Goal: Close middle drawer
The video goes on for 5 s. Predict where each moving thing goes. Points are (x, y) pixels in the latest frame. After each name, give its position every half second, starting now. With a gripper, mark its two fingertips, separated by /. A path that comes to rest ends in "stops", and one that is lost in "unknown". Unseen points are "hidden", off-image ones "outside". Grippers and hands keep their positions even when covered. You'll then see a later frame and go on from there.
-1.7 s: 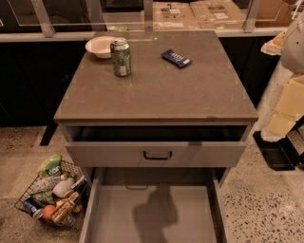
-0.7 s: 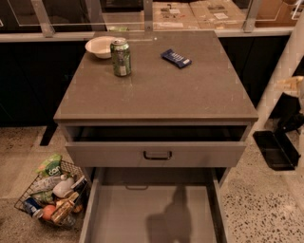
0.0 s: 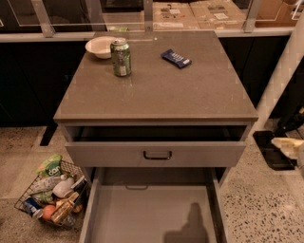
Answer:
robot gripper: (272, 141)/(301, 216) (268, 158)/(293, 231) (264, 175)/(285, 238) (256, 196)/(277, 241) (244, 227)/(267, 241) outside outside outside outside outside outside

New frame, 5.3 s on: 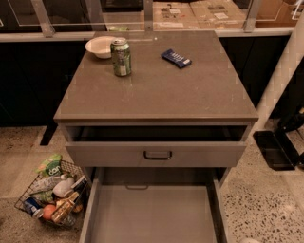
gray drawer with black handle: (154, 210) (154, 209) (154, 206) (154, 203) (154, 200) (154, 197) (154, 196) (154, 194) (155, 191) (155, 184) (155, 178)
robot gripper: outside outside outside outside outside (194, 230)/(198, 241) (196, 228)/(200, 241) (195, 224)/(199, 239) (193, 217)/(198, 233) (192, 211)/(197, 228) (189, 201)/(195, 218)

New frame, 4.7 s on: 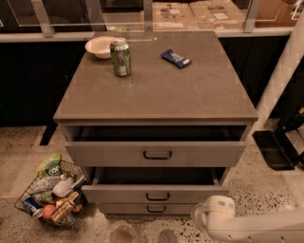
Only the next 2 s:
robot gripper: (191, 210)/(197, 227) (188, 197)/(195, 213) (187, 194)/(194, 210) (187, 195)/(194, 212) (187, 196)/(194, 213)

